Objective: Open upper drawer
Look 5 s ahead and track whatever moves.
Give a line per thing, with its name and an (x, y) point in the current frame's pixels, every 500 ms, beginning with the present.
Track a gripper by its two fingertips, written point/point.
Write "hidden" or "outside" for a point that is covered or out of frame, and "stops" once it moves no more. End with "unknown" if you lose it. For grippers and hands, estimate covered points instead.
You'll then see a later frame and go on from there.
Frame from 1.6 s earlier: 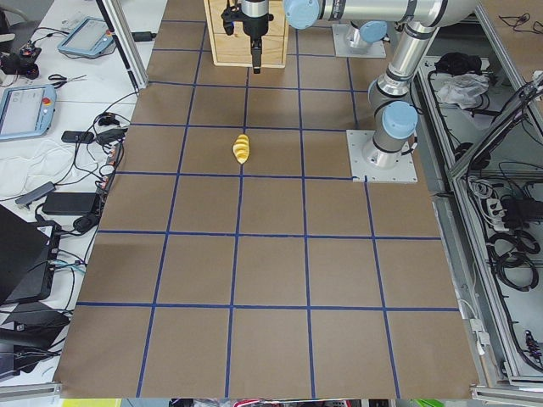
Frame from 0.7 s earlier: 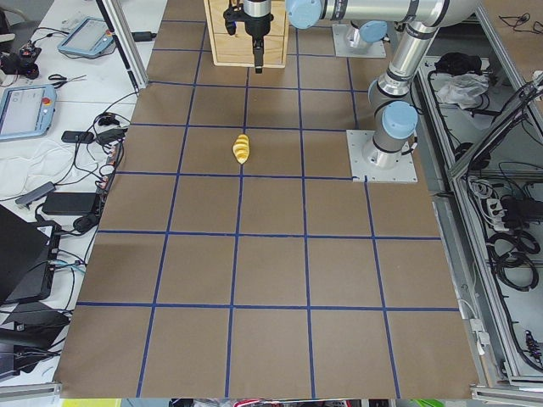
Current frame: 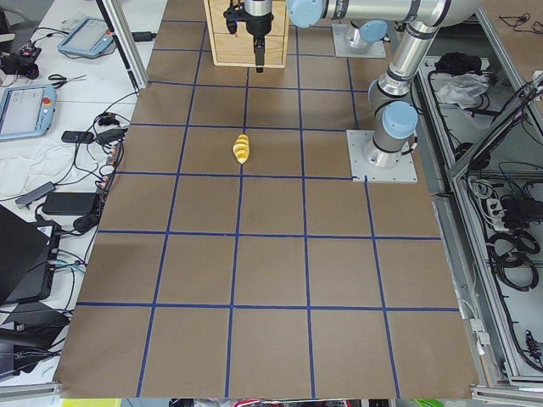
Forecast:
black two-finger gripper: (260, 72)/(260, 64) (262, 71)/(261, 63) (263, 70)/(262, 62) (263, 71)/(262, 63) (262, 74)/(260, 66) (257, 70)/(256, 63) (251, 63)/(250, 56) (245, 56)/(245, 49) (246, 47)/(247, 41) (247, 39)/(248, 34) (248, 37)/(249, 32)

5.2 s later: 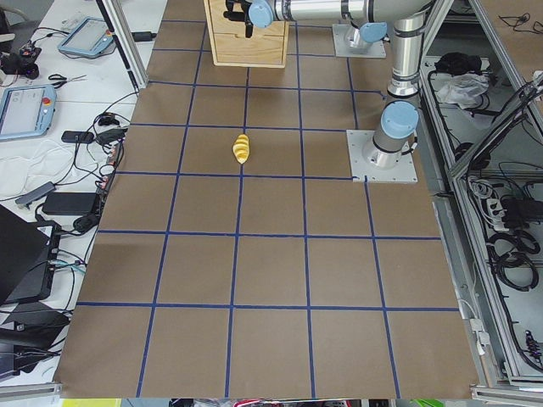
wooden upper drawer with black handle: (246, 1) (246, 1) (246, 1) (246, 1) (246, 3) (246, 4) (246, 5) (246, 7) (246, 9) (246, 11) (246, 13)
black two-finger gripper: (249, 37)/(249, 33) (248, 39)/(249, 35) (248, 40)/(249, 36) (247, 42)/(248, 38) (246, 43)/(247, 38) (244, 44)/(246, 39) (243, 45)/(245, 41) (242, 46)/(244, 42) (241, 49)/(242, 44) (240, 51)/(241, 46) (239, 53)/(240, 48)

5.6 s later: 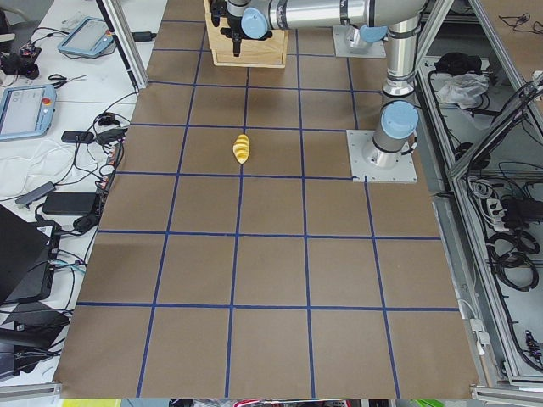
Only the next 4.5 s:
black two-finger gripper: (237, 56)/(238, 51) (236, 57)/(237, 52) (235, 59)/(236, 54) (234, 60)/(235, 55) (233, 62)/(233, 57) (233, 61)/(234, 55) (234, 59)/(234, 54) (236, 61)/(236, 55) (239, 68)/(239, 62) (242, 74)/(242, 67)

